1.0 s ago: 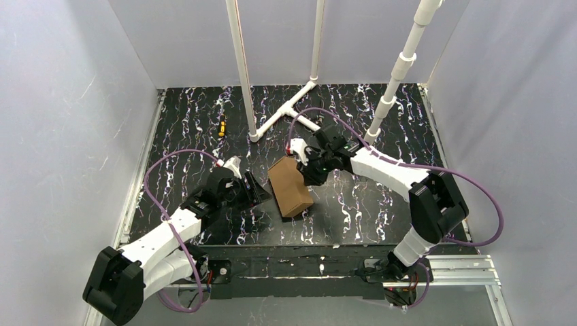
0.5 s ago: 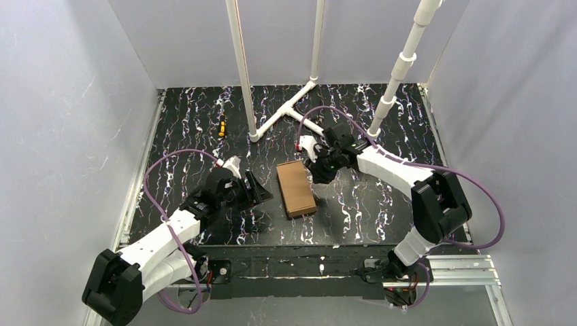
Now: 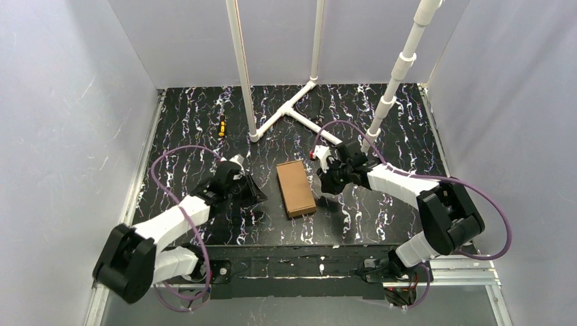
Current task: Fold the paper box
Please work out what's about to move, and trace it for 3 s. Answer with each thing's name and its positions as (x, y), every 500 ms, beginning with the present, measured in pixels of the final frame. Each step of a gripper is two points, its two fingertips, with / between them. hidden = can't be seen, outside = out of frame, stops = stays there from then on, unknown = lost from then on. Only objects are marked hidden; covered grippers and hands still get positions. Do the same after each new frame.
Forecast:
robot's left gripper: (264, 199)/(267, 197) (277, 196)/(278, 195) (274, 194)/(276, 193) (235, 176)/(258, 172) (216, 167)/(240, 167) (207, 177)/(231, 179) (206, 178)/(231, 179)
robot's right gripper: (322, 190)/(323, 188) (310, 191)/(310, 191) (311, 187)/(311, 187) (336, 172)/(342, 151) (367, 139)/(388, 118) (373, 124)/(396, 108) (376, 120)/(399, 107)

